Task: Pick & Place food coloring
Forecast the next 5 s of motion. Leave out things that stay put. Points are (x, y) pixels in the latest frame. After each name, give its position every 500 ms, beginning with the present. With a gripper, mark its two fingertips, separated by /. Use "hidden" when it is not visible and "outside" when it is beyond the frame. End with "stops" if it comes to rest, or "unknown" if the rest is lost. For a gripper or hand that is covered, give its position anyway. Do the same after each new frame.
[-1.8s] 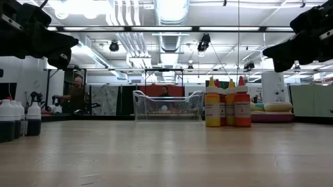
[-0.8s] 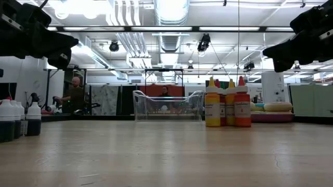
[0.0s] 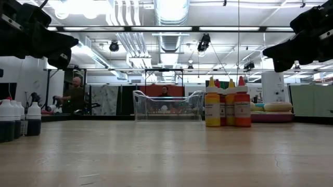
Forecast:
robot's right gripper: (264, 53)/(264, 53) (264, 53)/(264, 53) (264, 53)/(264, 53) (264, 53)/(264, 53) (264, 53)/(264, 53) (264, 53)/(264, 53) (262, 34)/(262, 34) outside outside outside outside

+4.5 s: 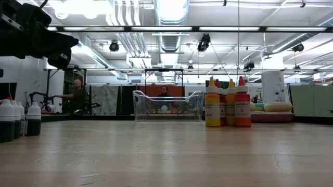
robot's right gripper: outside outside outside outside outside outside (222, 5)/(222, 5) (236, 25)/(236, 25) (247, 41)/(247, 41) (243, 50)/(243, 50) (245, 49)/(246, 53)

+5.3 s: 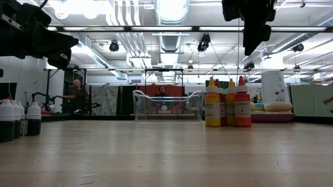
orange food coloring bottle: (242, 105) (242, 105) (242, 105) (242, 105) (243, 105) (243, 105) (248, 97) (249, 81) (233, 46) (209, 50) (194, 63)
robot's right gripper: (247, 48)/(247, 55) (243, 66)/(243, 71) (243, 79)/(243, 81) (242, 88)/(243, 90) (241, 89)/(241, 91) (242, 90)/(242, 91) (243, 90)/(243, 91) (252, 66)/(252, 69) (236, 29)/(235, 35) (214, 38)/(213, 41) (196, 50)/(196, 52)

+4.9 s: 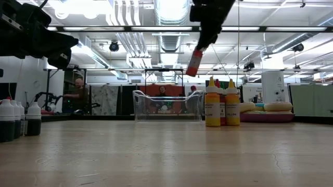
orange food coloring bottle: (196, 61) (188, 70) (188, 84) (190, 92) (190, 101) (190, 105) stops
robot's right gripper: (199, 49)/(199, 51) (190, 59)/(191, 60) (189, 73)/(189, 74) (191, 82)/(191, 83) (191, 91)/(191, 91) (190, 96)/(191, 96) (191, 96)/(191, 96) (190, 96)/(191, 96) (190, 90)/(191, 90) (194, 72)/(195, 73) (192, 54)/(192, 56)

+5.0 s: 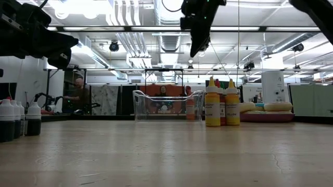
robot's right gripper: (192, 54)/(192, 56) (200, 44)/(200, 46) (228, 44)/(226, 48) (254, 54)/(248, 59) (235, 52)/(232, 57) (217, 53)/(212, 56) (210, 61)/(204, 63) (212, 65)/(204, 66) (218, 65)/(206, 67) (223, 73)/(208, 74) (220, 82)/(207, 84)

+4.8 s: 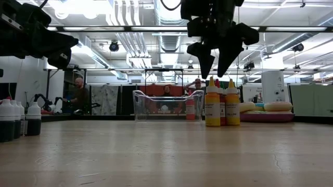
yellow food coloring bottle: (212, 105) (212, 105) (212, 105) (213, 105) (209, 101) (190, 68) (191, 55) (199, 66) (198, 73) (195, 79) (192, 86)
robot's right gripper: (221, 76)/(206, 78) (219, 86)/(206, 87) (218, 89)/(208, 89) (217, 89)/(210, 90) (216, 88)/(210, 88) (194, 54)/(190, 55) (196, 43)/(195, 44) (201, 55)/(201, 55) (201, 61)/(201, 62) (192, 65)/(192, 66) (193, 74)/(193, 75)

